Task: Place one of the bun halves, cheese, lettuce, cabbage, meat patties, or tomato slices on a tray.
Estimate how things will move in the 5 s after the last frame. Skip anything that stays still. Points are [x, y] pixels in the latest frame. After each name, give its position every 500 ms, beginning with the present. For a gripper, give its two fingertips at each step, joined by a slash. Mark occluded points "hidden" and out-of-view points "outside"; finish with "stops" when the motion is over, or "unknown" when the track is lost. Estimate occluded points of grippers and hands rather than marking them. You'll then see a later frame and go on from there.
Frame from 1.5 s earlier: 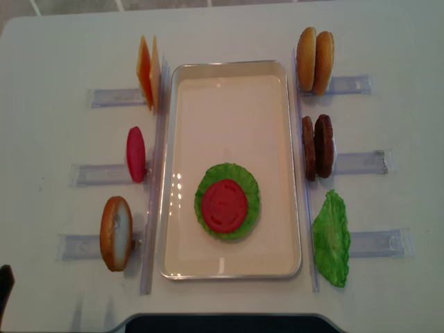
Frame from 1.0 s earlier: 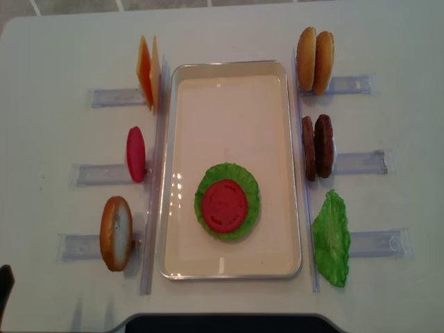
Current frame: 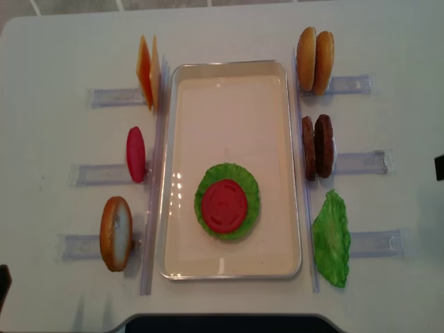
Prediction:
right gripper: outside outside [338, 121]/[380, 121] [320, 122]/[361, 120] [296, 123]/[335, 119] [292, 135]/[329, 131] [289, 129]/[326, 125] [287, 138]/[323, 134] [286, 147]/[320, 142] [288, 150]/[320, 145] [297, 145]/[317, 142]

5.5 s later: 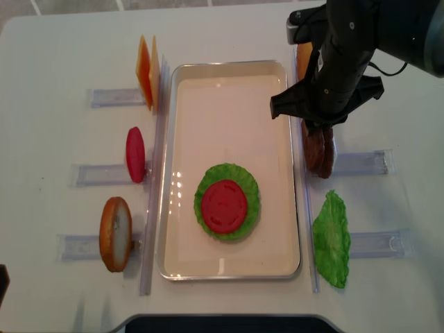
brown meat patty: [313, 139] [328, 134] [327, 166] [275, 189] [223, 211] [183, 227] [195, 215] [206, 204] [211, 202] [213, 202] [215, 203]
right gripper: [309, 135]/[317, 133] [323, 125]/[332, 123] [325, 158]/[333, 155] [273, 179]/[280, 179] [222, 200]/[228, 202] [183, 214]/[188, 219] [195, 204]/[199, 209] [206, 194]/[211, 199] [210, 192]/[214, 197] [212, 193]/[216, 198] [212, 192]/[218, 198]

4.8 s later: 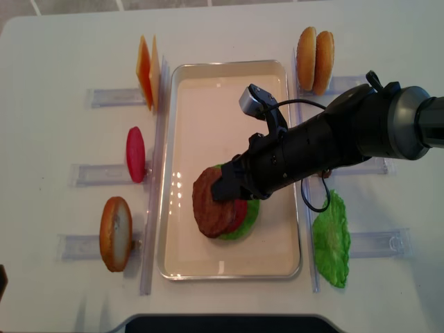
right gripper: [213, 193]/[217, 198] [212, 191]/[220, 199] [214, 186]/[228, 194] [214, 169]/[237, 179] [224, 159]/[252, 171] [293, 145]/[320, 156] [361, 130]/[386, 138] outside outside outside outside

